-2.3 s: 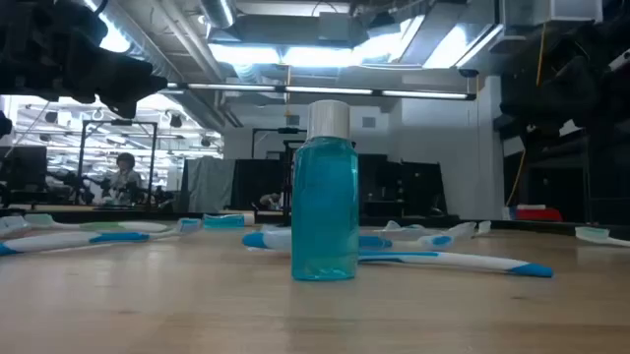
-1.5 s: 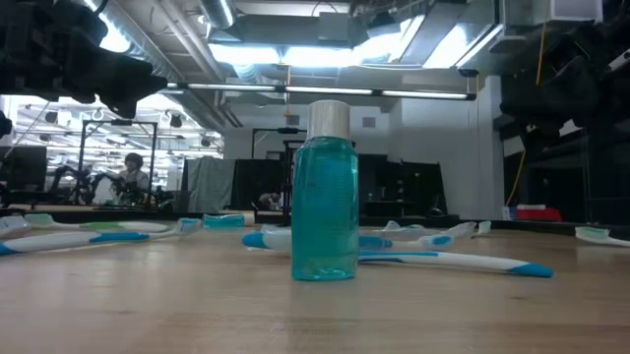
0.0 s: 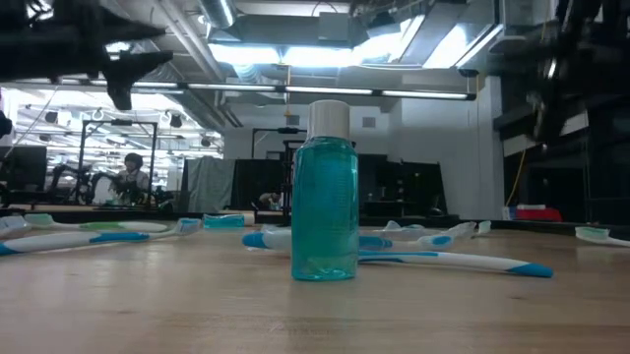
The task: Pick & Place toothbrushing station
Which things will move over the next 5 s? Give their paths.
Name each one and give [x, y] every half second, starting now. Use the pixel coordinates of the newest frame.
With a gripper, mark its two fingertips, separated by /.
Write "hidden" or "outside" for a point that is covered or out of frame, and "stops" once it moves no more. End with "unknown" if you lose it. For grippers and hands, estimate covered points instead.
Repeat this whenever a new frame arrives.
robot's left gripper: [176, 56]/[170, 34] outside outside outside outside [176, 17]/[182, 3] [175, 5]/outside [210, 8]/outside [260, 44]/[265, 11] [307, 38]/outside [318, 85]/[348, 53]
robot's right gripper: [486, 56]/[484, 66] outside outside [496, 82]/[504, 84] [443, 121]/[455, 128] [495, 127]/[505, 142] outside outside outside outside outside

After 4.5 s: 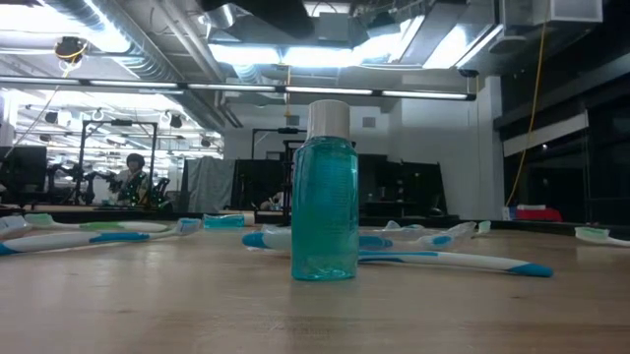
blue mouthwash bottle with white cap: [326, 193] [326, 193] [326, 193] [327, 192] [333, 192] [349, 184] [329, 135] [309, 86] [281, 87] [292, 88] [299, 108]
wrapped blue and white toothbrush: [433, 260] [433, 260] [433, 260] [433, 260] [433, 260] [430, 260] [415, 264] [400, 267] [394, 268] stops
robot's left gripper: [307, 38]/outside [318, 85]/[348, 53] [312, 113]/[342, 89] [314, 124]/[344, 104] [325, 120]/[344, 104] [340, 140]/[355, 131] [290, 105]/[301, 101] [290, 27]/[302, 20] [270, 62]/[284, 58] [281, 65]/[294, 60] [288, 82]/[302, 79]

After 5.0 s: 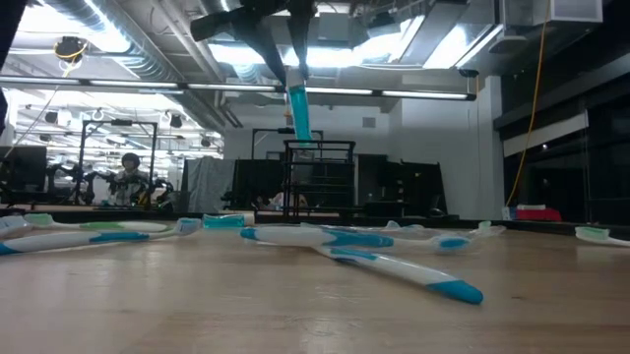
blue mouthwash bottle with white cap: [299, 108] [298, 111] [305, 125] [312, 142] stops
blue mouthwash bottle with white cap: [228, 221] [228, 221] [228, 221] [228, 221] [228, 221] [228, 221] [228, 221] [228, 221] [228, 221] [226, 220] [268, 128]
robot's left gripper: [288, 82]/[302, 79] [288, 85]/[301, 82] [297, 100]/[310, 97] [290, 103]/[320, 97] [225, 73]/[247, 76] [217, 141]/[224, 143] [218, 179]/[220, 179] [245, 195]/[247, 195] [245, 215]/[246, 217] [242, 223]/[243, 224] [286, 143]/[289, 140]

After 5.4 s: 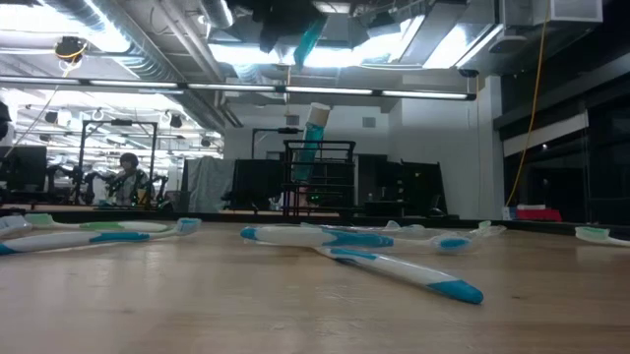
blue mouthwash bottle with white cap: [311, 36] [326, 50] [331, 100] [328, 123] [322, 162] [321, 217] stops
blue and white toothbrush: [93, 238] [93, 238] [93, 238] [93, 238] [93, 238] [93, 238] [93, 238] [93, 238] [100, 234] [135, 215] [214, 178]
robot's left gripper: [323, 32]/[326, 23] [333, 39]/[336, 29] [341, 86]/[345, 79] [331, 104]/[335, 97] [327, 107]/[332, 99] [328, 105]/[332, 99] [273, 85]/[276, 80] [154, 149]/[155, 145] [166, 214]/[177, 206] [198, 238]/[201, 237] [253, 152]/[253, 152]

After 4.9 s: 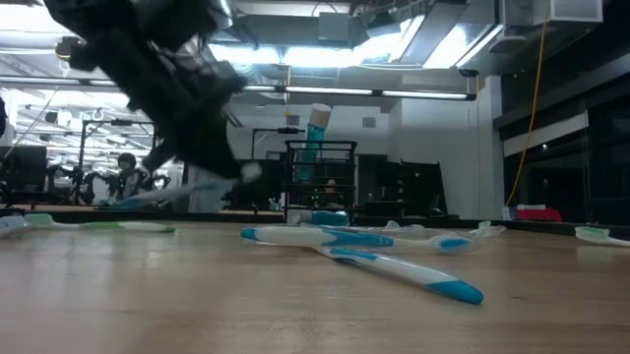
blue and white toothbrush: [183, 191] [224, 201] [206, 224] [199, 224] [201, 225] [203, 225] [193, 226] [274, 154] [308, 114] [323, 104] [333, 126]
robot's left gripper: [239, 180]/[240, 180] [286, 93]/[286, 93] [218, 169]/[227, 166] [183, 178]/[203, 174] [189, 218]/[211, 215] [194, 218]/[209, 216] [195, 227]/[199, 227] [296, 139]/[298, 137] [310, 71]/[310, 71] [320, 63]/[321, 63] [334, 82]/[334, 82]

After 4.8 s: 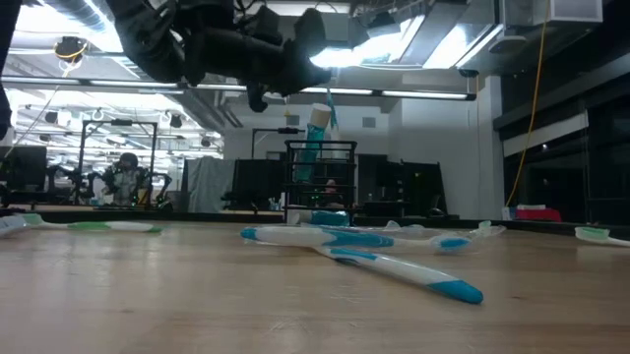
blue and white toothbrush: [332, 112] [336, 148] [334, 169] stops
green and white toothbrush: [88, 225] [88, 225] [88, 225] [88, 225] [88, 225] [88, 225] [88, 225] [88, 225] [89, 225] [95, 226] [101, 226]
robot's left gripper: [329, 78]/[329, 78] [339, 98]/[341, 97] [325, 90]/[341, 85] [219, 19]/[236, 22] outside outside [114, 141]/[107, 140] [116, 188]/[110, 188] [121, 218]/[111, 219] [144, 217]/[136, 218] [135, 229]/[129, 230]

